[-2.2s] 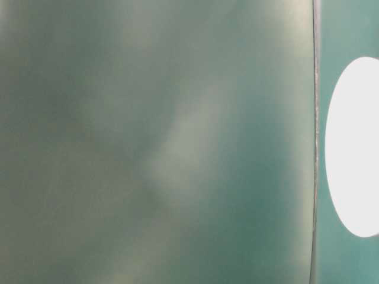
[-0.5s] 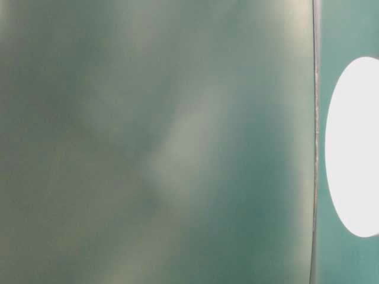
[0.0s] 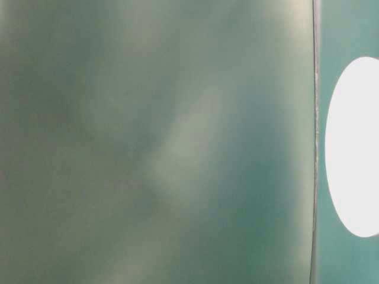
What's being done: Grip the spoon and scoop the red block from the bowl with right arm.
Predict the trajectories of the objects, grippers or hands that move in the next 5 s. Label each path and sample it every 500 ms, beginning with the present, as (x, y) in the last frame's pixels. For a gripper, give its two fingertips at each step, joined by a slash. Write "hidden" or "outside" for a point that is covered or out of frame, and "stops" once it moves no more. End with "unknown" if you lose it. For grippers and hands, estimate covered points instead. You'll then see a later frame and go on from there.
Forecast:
red plastic spoon: hidden hidden hidden (254, 12) (245, 30) (257, 58) (294, 66) (321, 76) (345, 88) (344, 86) (355, 80)
black robot gripper: outside outside outside outside (223, 1)/(219, 7) (237, 27)/(232, 34) (271, 41)/(268, 49) (299, 56)/(296, 63) (325, 72)/(322, 79) (324, 72)/(321, 78) (338, 68)/(335, 73)

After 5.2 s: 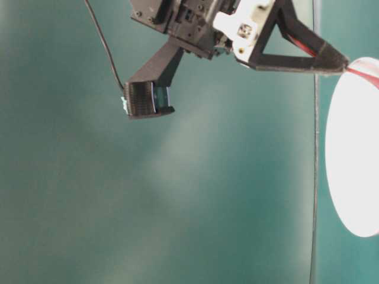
red plastic spoon: (364, 76) (358, 112) (347, 132) (338, 139) (318, 144) (306, 128) (298, 105) (288, 93) (276, 97) (263, 101) (239, 108)
small red-orange block: hidden (378, 185) (375, 193) (370, 196) (342, 200) (323, 182) (308, 157) (294, 144) (280, 148) (265, 153) (241, 160)
black robot gripper: (348, 65)/(345, 70) (341, 100)/(339, 105) (331, 120)/(329, 125) (322, 127)/(319, 131) (302, 129)/(298, 133) (291, 107)/(287, 112) (285, 79)/(279, 84) (277, 64)/(269, 69) (266, 66)/(258, 71) (254, 70)/(245, 75) (229, 79)/(220, 83)

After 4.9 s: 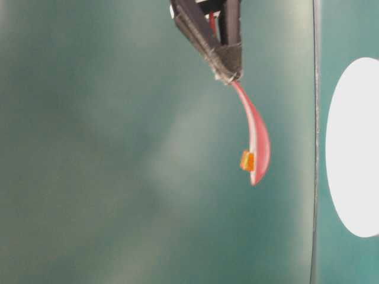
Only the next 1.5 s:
red plastic spoon: (249, 108) (202, 108) (195, 102) (191, 99)
small red-orange block: (249, 161) (206, 159) (201, 152) (198, 148)
black robot gripper: (239, 78)/(230, 83) (192, 80)/(184, 85) (182, 75)/(175, 79) (177, 71)/(169, 75)

